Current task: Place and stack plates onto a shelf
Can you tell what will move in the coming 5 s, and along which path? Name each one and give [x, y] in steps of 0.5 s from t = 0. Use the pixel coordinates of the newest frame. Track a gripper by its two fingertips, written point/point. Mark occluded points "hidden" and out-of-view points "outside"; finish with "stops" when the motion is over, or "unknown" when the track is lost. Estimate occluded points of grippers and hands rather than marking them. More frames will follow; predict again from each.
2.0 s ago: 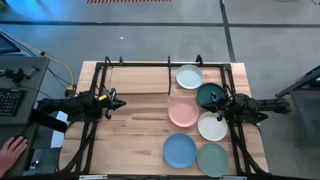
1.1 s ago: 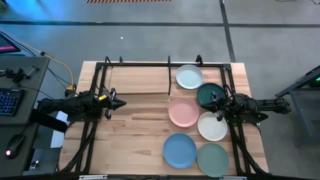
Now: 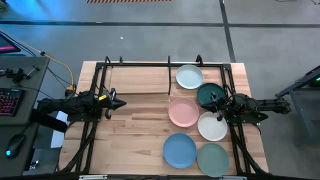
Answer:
robot's right gripper: [201, 106]/[201, 106] [201, 106]/[201, 106] [201, 106]/[201, 106] [201, 106]/[201, 106] [201, 106]/[201, 106] [201, 106]/[201, 106] [201, 106]/[201, 106] [201, 106]/[201, 106] [214, 81]/[214, 81] [198, 88]/[199, 87] [202, 109]/[208, 110]

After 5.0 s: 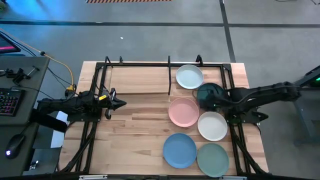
dark green plate: [211, 96] [211, 96] [211, 96] [213, 96] [215, 91] [193, 104] [164, 92] [146, 82] [149, 81] [153, 80] [153, 80]
robot's right gripper: [202, 109]/[207, 110] [202, 109]/[209, 109] [204, 109]/[209, 107] [206, 107]/[209, 106] [208, 98]/[208, 98] [194, 111]/[194, 111] [170, 114]/[170, 114] [153, 89]/[153, 89] [156, 91]/[156, 91] stops

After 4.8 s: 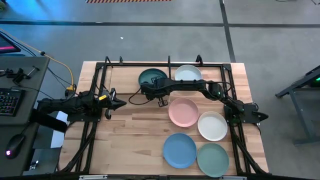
robot's right gripper: [158, 92]/[158, 92] [159, 93]/[158, 89] [155, 103]/[154, 98] [186, 121]/[186, 116] [195, 95]/[195, 90] [190, 93]/[189, 89] [192, 93]/[191, 88] [193, 88]/[192, 84] [191, 91]/[190, 86] stops

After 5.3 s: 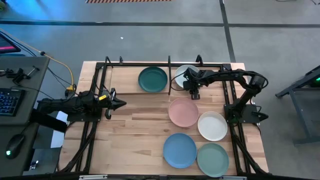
pale blue plate: [189, 76] [190, 76] [198, 65] [170, 66] [142, 71] [148, 78] [153, 76] stops
robot's right gripper: [189, 92]/[189, 87] [193, 89]/[193, 89] [198, 79]/[198, 79] [179, 60]/[179, 60] [148, 89]/[148, 89] [152, 90]/[152, 90] [154, 89]/[154, 89] [153, 89]/[153, 89] [154, 94]/[152, 88] [163, 107]/[161, 99] [173, 108]/[173, 99]

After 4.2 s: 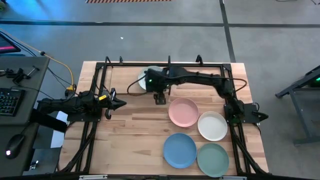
robot's left gripper: [126, 104]/[126, 104] [126, 104]/[126, 104] [126, 104]/[126, 104] [126, 103]/[126, 103] [123, 93]/[123, 93] [130, 93]/[130, 93] [132, 91]/[132, 95] [132, 92]/[131, 96] [132, 91]/[131, 95] [132, 90]/[133, 94] [130, 89]/[130, 93]
robot's right gripper: [154, 97]/[154, 89] [169, 111]/[167, 102] [179, 108]/[180, 100] [185, 106]/[187, 100] [185, 102]/[187, 96] [185, 103]/[186, 96] [188, 101]/[191, 96] [199, 111]/[204, 109] [195, 108]/[201, 107] [194, 110]/[197, 109] [190, 108]/[190, 108]

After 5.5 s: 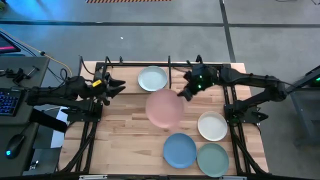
pink plate: [165, 109] [156, 86] [152, 74] [153, 75] [153, 79] stops
robot's left gripper: [125, 82]/[125, 86] [122, 77]/[122, 82] [123, 78]/[122, 82] [123, 78]/[122, 82] [123, 78]/[122, 82] [124, 78]/[123, 82] [129, 82]/[129, 86] [133, 84]/[133, 88] stops
robot's right gripper: [177, 94]/[177, 94] [158, 65]/[158, 65] [163, 63]/[163, 63] [161, 65]/[161, 65] [160, 66]/[162, 65] [167, 70]/[170, 66] [177, 88]/[179, 83] [178, 90]/[178, 85] [186, 123]/[187, 119] [190, 142]/[193, 138] [188, 141]/[190, 139]

